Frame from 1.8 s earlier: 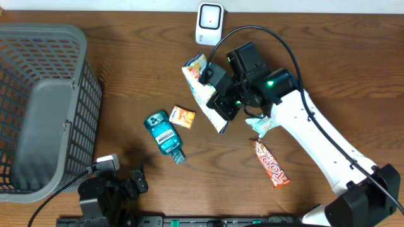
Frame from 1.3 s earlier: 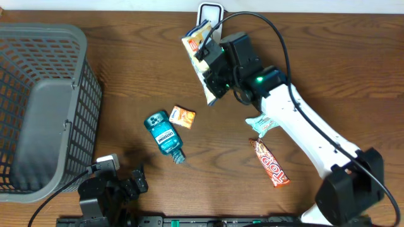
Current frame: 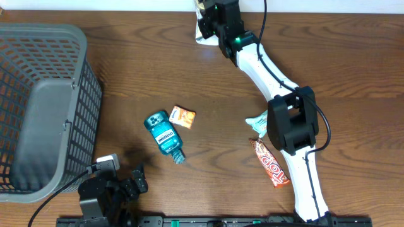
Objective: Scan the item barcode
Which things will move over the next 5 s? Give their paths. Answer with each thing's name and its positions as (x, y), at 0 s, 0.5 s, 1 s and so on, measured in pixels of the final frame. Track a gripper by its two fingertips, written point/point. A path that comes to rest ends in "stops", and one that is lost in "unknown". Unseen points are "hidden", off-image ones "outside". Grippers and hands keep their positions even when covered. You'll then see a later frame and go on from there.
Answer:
yellow and white snack bag: (208, 8) (276, 28) (361, 82) (395, 103) hidden (395, 103) stops
light teal wipes packet: (269, 120) (269, 120) (269, 120) (269, 120) (269, 120) (269, 120) (269, 120) (265, 118) (252, 111) (240, 122) (237, 127)
robot's right gripper: (205, 12)/(205, 12) (292, 26)/(292, 26) (388, 79)/(388, 79) (366, 67)/(399, 80) (285, 74)/(314, 89) (272, 113)/(300, 126) (263, 121)/(277, 133) (263, 120)/(269, 126) (249, 116)/(250, 117) (234, 127)/(234, 128) (234, 129)/(234, 129)

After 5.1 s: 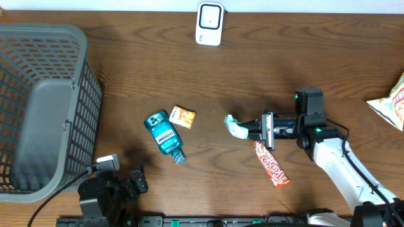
light teal wipes packet: (237, 127) (236, 122) (226, 136) (227, 148) (228, 148) (228, 147) (230, 150) (233, 153) (236, 155) (239, 157) (239, 157)
robot's right gripper: (234, 129)/(234, 129) (242, 118)/(242, 118) (224, 145)/(233, 140) (208, 143)/(230, 127) (220, 150)/(233, 144) (226, 154)/(237, 150) (213, 139)/(231, 132) (231, 145)/(231, 145) (231, 150)/(232, 149) (226, 156)/(239, 152) (209, 146)/(235, 135)

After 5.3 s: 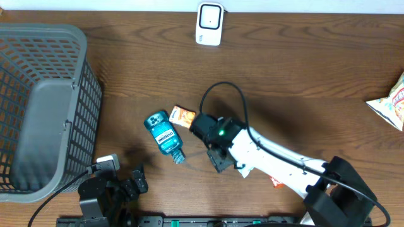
light teal wipes packet: (239, 157) (233, 153) (215, 158) (198, 164) (194, 163) (190, 162) (190, 162) (191, 156) (196, 127) (200, 99) hidden
robot's right gripper: (223, 161)/(242, 150) (236, 163)/(249, 154) (239, 156)/(239, 156) (200, 170)/(200, 170) (193, 168)/(193, 168) (193, 168)/(193, 168) (193, 168)/(193, 168) (193, 168)/(193, 168) (188, 159)/(188, 159) (198, 114)/(198, 114) (213, 67)/(213, 67)

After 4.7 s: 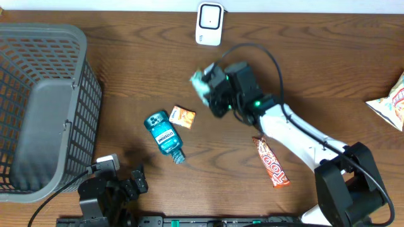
light teal wipes packet: (202, 87) hidden hidden hidden hidden (215, 9) (216, 12) (217, 14) (218, 16) hidden (213, 62)
robot's right gripper: (207, 92)/(207, 92) (218, 50)/(218, 50) (225, 25)/(225, 25) (225, 14)/(225, 14) (224, 11)/(224, 11) (223, 13)/(223, 13) (224, 18)/(224, 18) (226, 19)/(226, 19) (228, 22)/(228, 22) (231, 38)/(231, 38) (216, 66)/(216, 66)

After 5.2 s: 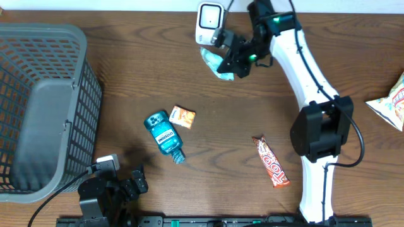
light teal wipes packet: (217, 64) (225, 66) (214, 82) (209, 89) (208, 89) (206, 89) (220, 72) (218, 56) (216, 40) (215, 23) (215, 21)
robot's right gripper: (220, 69)/(220, 69) (228, 73)/(228, 72) (233, 75)/(242, 64) (206, 94)/(224, 79) (206, 85)/(231, 92) (218, 93)/(218, 93) (231, 75)/(231, 75) (229, 38)/(229, 38) (229, 10)/(229, 10) (228, 30)/(228, 30) (231, 22)/(231, 22)

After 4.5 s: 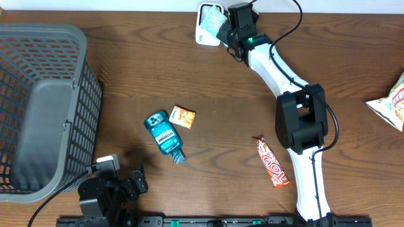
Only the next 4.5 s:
light teal wipes packet: (215, 23) (215, 21) (216, 18) (251, 22) (347, 54) (370, 93) (357, 95) (352, 96) stops
robot's right gripper: (228, 30)/(228, 30) (231, 22)/(231, 22) (228, 23)/(228, 23) (239, 35)/(239, 35) (368, 60)/(368, 60) (392, 95)/(396, 103) (393, 46)/outside (328, 79)/(363, 107) (249, 136)/(279, 139) (256, 160)/(277, 164)

